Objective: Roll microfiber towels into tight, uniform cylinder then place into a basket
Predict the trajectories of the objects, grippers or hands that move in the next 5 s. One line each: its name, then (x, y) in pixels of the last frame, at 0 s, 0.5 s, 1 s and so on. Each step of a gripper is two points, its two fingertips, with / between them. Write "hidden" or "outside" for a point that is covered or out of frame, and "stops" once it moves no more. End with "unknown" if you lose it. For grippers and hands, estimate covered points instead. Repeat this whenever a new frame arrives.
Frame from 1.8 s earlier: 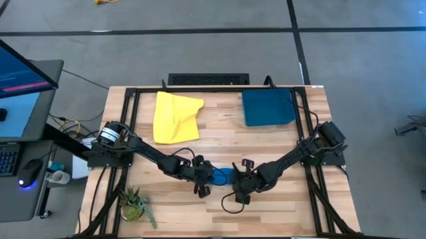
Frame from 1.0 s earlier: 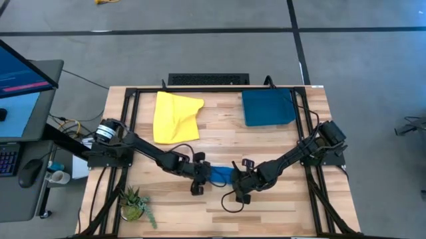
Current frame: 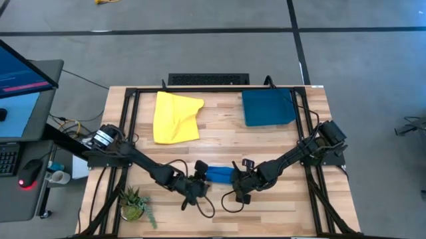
robot's left gripper: (211, 180)/(210, 185) (211, 176)/(210, 180) (211, 178)/(209, 183) (213, 169)/(211, 177) (210, 174)/(210, 175) (208, 180)/(209, 181) stops
robot's right gripper: (237, 183)/(238, 183) (237, 183)/(237, 183) (237, 184)/(238, 183) (237, 184)/(237, 184) (237, 186)/(238, 184) (240, 186)/(241, 182) (235, 187)/(235, 181) (231, 190)/(230, 182) (231, 186)/(231, 180) (232, 186)/(232, 185) (232, 181)/(233, 180)

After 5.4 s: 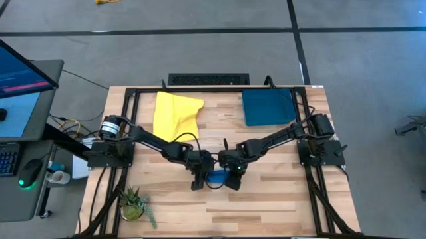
robot's left gripper: (208, 178)/(208, 181) (204, 177)/(203, 182) (205, 176)/(204, 182) (202, 171)/(201, 180) (206, 175)/(204, 184) (211, 171)/(210, 179) (212, 168)/(210, 177) (208, 181)/(208, 183) (205, 183)/(205, 185) (205, 180)/(205, 185) (199, 174)/(197, 182)
robot's right gripper: (232, 179)/(232, 179) (229, 179)/(230, 178) (229, 179)/(230, 179) (230, 180)/(230, 179) (230, 178)/(230, 177) (230, 178)/(230, 177) (231, 178)/(231, 177) (234, 186)/(234, 185) (231, 190)/(231, 189) stops

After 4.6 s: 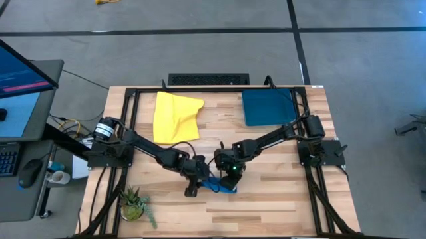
blue microfiber towel: (218, 184) (218, 184) (218, 184) (218, 182) (218, 180) (218, 178) (219, 177) stops
robot's left gripper: (205, 179)/(204, 185) (197, 174)/(196, 182) (207, 185)/(203, 193) (209, 177)/(207, 185) (207, 177)/(206, 185) (207, 175)/(206, 179) (207, 174)/(207, 176) stops
robot's right gripper: (231, 190)/(231, 189) (230, 189)/(230, 189) (230, 189)/(230, 189) (230, 190)/(230, 189) (229, 190)/(230, 189) (232, 181)/(232, 179) (232, 180)/(232, 178) (235, 178)/(236, 174) (233, 180)/(233, 174) (224, 182)/(224, 172) (218, 182)/(219, 170)

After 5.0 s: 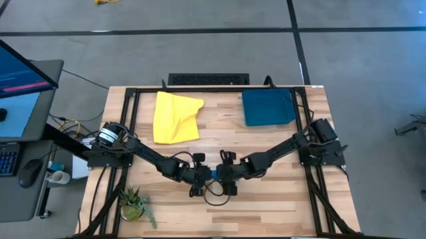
blue microfiber towel: (219, 175) (219, 175) (220, 175) (222, 175) (231, 166) (242, 131) (252, 123) (261, 115) (262, 114) (260, 116) (261, 118)
robot's left gripper: (207, 173)/(207, 175) (207, 173)/(207, 175) (208, 172)/(208, 177) (202, 166)/(202, 175) (199, 167)/(198, 176) (197, 168)/(196, 177) (197, 169)/(195, 178) (197, 169)/(196, 178) (201, 159)/(201, 168) (203, 152)/(202, 159) (202, 154)/(202, 162)
robot's right gripper: (218, 182)/(219, 170) (221, 182)/(221, 174) (222, 180)/(222, 178) (226, 179)/(226, 177) (235, 168)/(235, 166) (246, 136)/(246, 134) (260, 116)/(261, 114) (268, 112)/(269, 110) (265, 116)/(265, 114) (260, 116)/(260, 114) (262, 121)/(262, 119)

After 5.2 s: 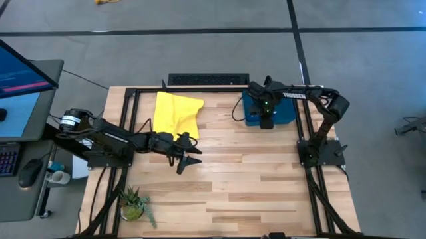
yellow microfiber towel: (176, 118) (176, 118) (176, 118) (176, 118) (176, 118) (181, 120) (191, 127) (194, 132) stops
robot's left gripper: (202, 154)/(202, 161) (203, 149)/(203, 156) (203, 144)/(203, 150) (192, 135)/(194, 142) (187, 131)/(191, 137) (196, 133)/(200, 139) (209, 151)/(210, 159) (199, 151)/(200, 160) (192, 156)/(193, 165) (208, 157)/(209, 165) (212, 156)/(213, 164)
robot's right gripper: (262, 121)/(262, 118) (262, 124)/(262, 116) (262, 117)/(263, 109) (251, 121)/(254, 112) (232, 131)/(236, 121) (228, 139)/(232, 129) (228, 138)/(233, 129) (229, 150)/(232, 140) (222, 161)/(222, 150) (221, 155)/(222, 145) (224, 153)/(225, 145)

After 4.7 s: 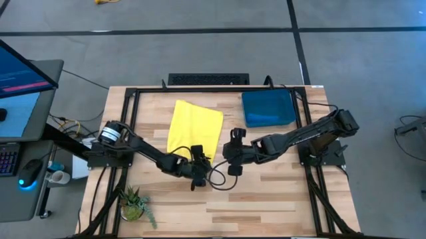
yellow microfiber towel: (194, 132) (194, 132) (194, 134) (192, 141) (191, 156) stops
robot's left gripper: (211, 159)/(211, 168) (210, 156)/(211, 162) (209, 163)/(209, 163) (200, 180)/(200, 180) (183, 195)/(183, 195) (179, 196)/(179, 196) stops
robot's right gripper: (223, 154)/(225, 145) (224, 152)/(225, 146) (227, 153)/(228, 147) (231, 154)/(232, 148) (232, 160)/(232, 154) (228, 163)/(228, 158) (228, 169)/(226, 160) (224, 170)/(222, 162) (223, 167)/(221, 160) (224, 167)/(222, 160) (225, 163)/(225, 162)

